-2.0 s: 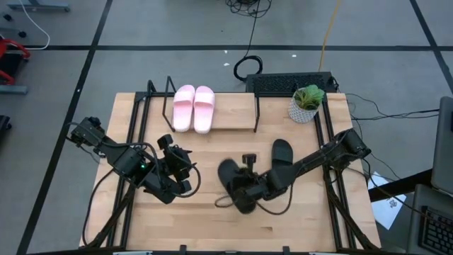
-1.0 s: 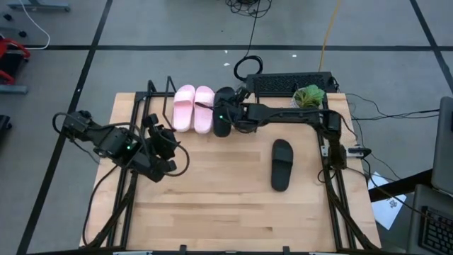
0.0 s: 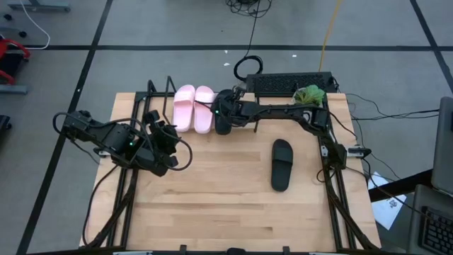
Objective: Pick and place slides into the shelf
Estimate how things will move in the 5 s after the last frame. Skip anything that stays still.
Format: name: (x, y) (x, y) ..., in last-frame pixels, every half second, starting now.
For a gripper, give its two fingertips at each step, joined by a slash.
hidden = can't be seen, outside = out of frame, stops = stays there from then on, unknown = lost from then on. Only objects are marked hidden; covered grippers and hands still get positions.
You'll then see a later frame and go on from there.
robot's right gripper: (227, 98)/(227, 98) (226, 96)/(226, 96) (227, 97)/(227, 97) (226, 99)/(226, 99) (228, 96)/(228, 96) (225, 97)/(225, 97) (223, 98)/(223, 98) (220, 102)/(222, 100) (220, 103)/(223, 97) (218, 106)/(222, 98) (219, 110)/(223, 100)

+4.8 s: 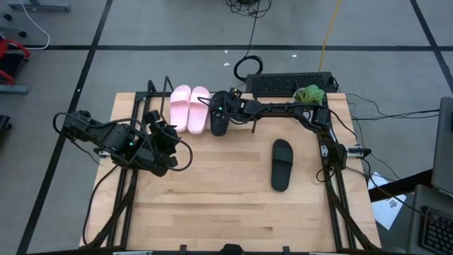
robot's right gripper: (219, 109)/(223, 100) (219, 111)/(223, 101) (219, 108)/(223, 97) (219, 106)/(223, 95) (217, 110)/(220, 99) (218, 112)/(222, 100) (265, 160)/(265, 146) (289, 173)/(288, 160) (284, 170)/(283, 158) (282, 164)/(282, 153) (278, 157)/(280, 146)

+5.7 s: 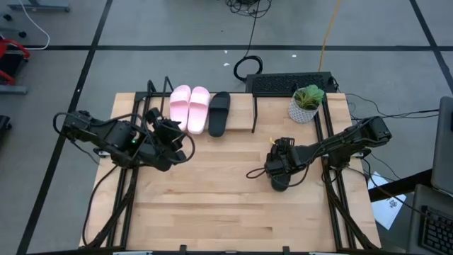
black slide sandal: (282, 165) (281, 166) (281, 164) (280, 163) (275, 164) (262, 171) (241, 130) (233, 104) (237, 101) (240, 105) (240, 109)
robot's left gripper: (181, 122)/(187, 132) (181, 121)/(187, 130) (181, 121)/(187, 131) (182, 121)/(187, 131) (182, 121)/(187, 131) (181, 121)/(187, 131) (181, 121)/(187, 130) (181, 118)/(187, 127) (181, 113)/(186, 123) stops
robot's right gripper: (280, 162)/(281, 150) (281, 159)/(283, 149) (280, 156)/(282, 146) (280, 150)/(282, 144) (283, 149)/(284, 149) (261, 158)/(261, 158) (238, 112)/(238, 112) (234, 87)/(234, 87) (237, 83)/(237, 83) (237, 90)/(237, 90) (237, 94)/(237, 94)

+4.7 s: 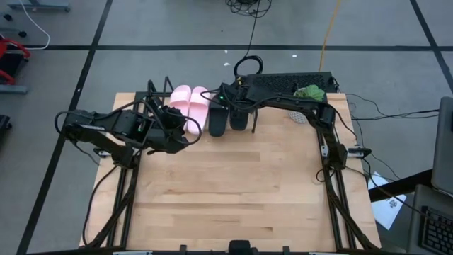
robot's right gripper: (237, 92)/(237, 92) (238, 95)/(238, 95) (241, 99)/(241, 99) (238, 98)/(238, 98) (239, 100)/(239, 100) (238, 99)/(238, 99) (237, 100)/(237, 100) (237, 103)/(237, 100) (237, 104)/(237, 99) (236, 104)/(237, 97) (235, 109)/(235, 100)

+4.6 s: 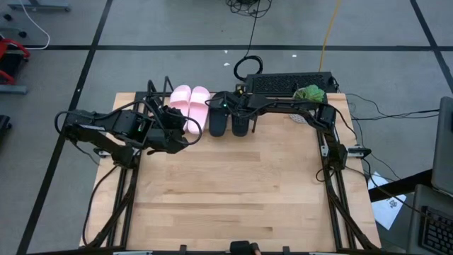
robot's left gripper: (180, 110)/(186, 119) (180, 110)/(186, 119) (175, 123)/(178, 133) (151, 125)/(153, 134) (153, 137)/(152, 147) (173, 148)/(173, 157) (175, 140)/(174, 149) (179, 144)/(178, 153) (182, 148)/(182, 157) (168, 143)/(167, 152) (175, 154)/(174, 163)
robot's right gripper: (236, 105)/(237, 97) (235, 109)/(234, 100) (232, 110)/(233, 100) (281, 98)/(290, 89) (297, 126)/(302, 118) (287, 133)/(290, 125) (288, 130)/(291, 122) (281, 135)/(284, 128) (281, 135)/(284, 127) (289, 132)/(291, 125) (285, 140)/(286, 132)

